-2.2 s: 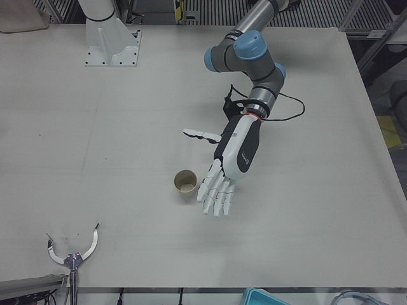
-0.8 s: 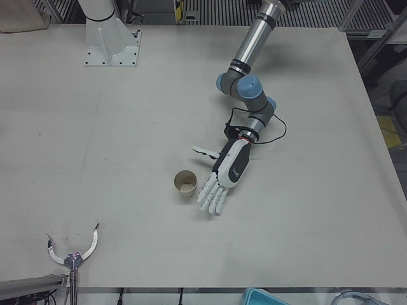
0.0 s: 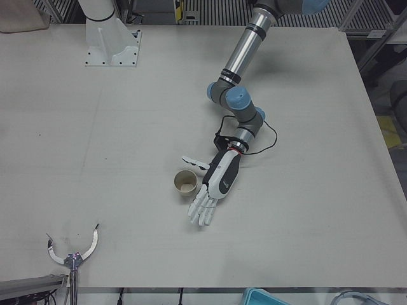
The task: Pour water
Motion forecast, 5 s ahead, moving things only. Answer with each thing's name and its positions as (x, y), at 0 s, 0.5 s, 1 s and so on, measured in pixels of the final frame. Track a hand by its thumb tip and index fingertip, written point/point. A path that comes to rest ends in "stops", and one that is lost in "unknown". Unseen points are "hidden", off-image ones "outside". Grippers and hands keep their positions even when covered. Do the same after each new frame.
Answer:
beige cup: (186, 183) (184, 182) (183, 182) (183, 182) (183, 182) (186, 180) (189, 178) (193, 181) (183, 173) (174, 164) (171, 159)
white five-fingered robot hand: (182, 158)/(189, 215) (176, 159)/(180, 212) (175, 160)/(177, 207) (174, 161)/(174, 202) (175, 163)/(173, 197) (181, 165)/(178, 193) (186, 167)/(182, 190) (190, 168)/(186, 194) (181, 159)/(175, 186) (172, 151)/(165, 177) (169, 145)/(162, 172)

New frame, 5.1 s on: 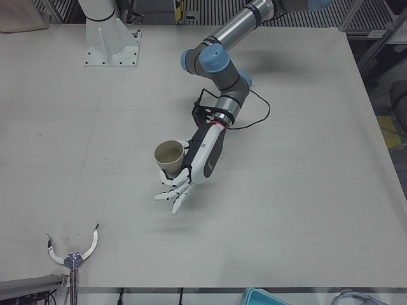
beige cup: (170, 158) (170, 157) (169, 156) (169, 155) (169, 155) (170, 155) (172, 155) (173, 154) (174, 151) (174, 149) (174, 146)
white five-fingered robot hand: (169, 143)/(161, 170) (166, 141)/(160, 170) (164, 139)/(160, 169) (163, 138)/(159, 168) (162, 138)/(159, 168) (164, 138)/(161, 169) (165, 137)/(163, 169) (166, 136)/(163, 168) (167, 134)/(163, 166) (167, 131)/(163, 164) (167, 128)/(163, 162)

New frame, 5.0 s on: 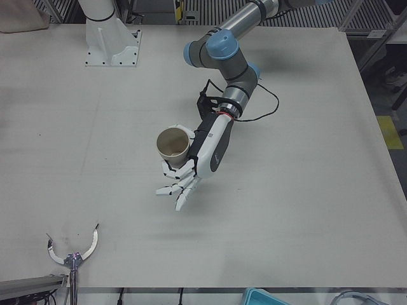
beige cup: (174, 146) (177, 145) (180, 144) (183, 143) (190, 142) (191, 142) (191, 142) (192, 142) (194, 143) stops
white five-fingered robot hand: (167, 128)/(163, 161) (170, 127)/(167, 160) (173, 126)/(170, 159) (175, 125)/(173, 158) (182, 125)/(180, 157) (182, 125)/(181, 157) (183, 125)/(182, 157) (184, 125)/(183, 157) (185, 126)/(185, 157) stops

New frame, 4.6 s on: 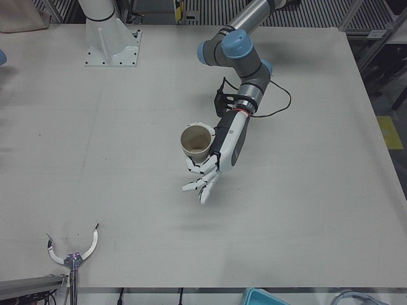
beige cup: (196, 143) (196, 143) (189, 142) (135, 133) (43, 118) (27, 111) (13, 104) (2, 99) (1, 97) (45, 116) (105, 143)
white five-fingered robot hand: (188, 126)/(187, 157) (188, 126)/(187, 157) (181, 125)/(179, 156) (131, 117)/(123, 147) (47, 103)/(30, 130) (32, 98)/(18, 123) (18, 92)/(7, 117) (7, 87)/(0, 112) (6, 84)/(0, 110) (46, 102)/(42, 130) (102, 127)/(99, 157)

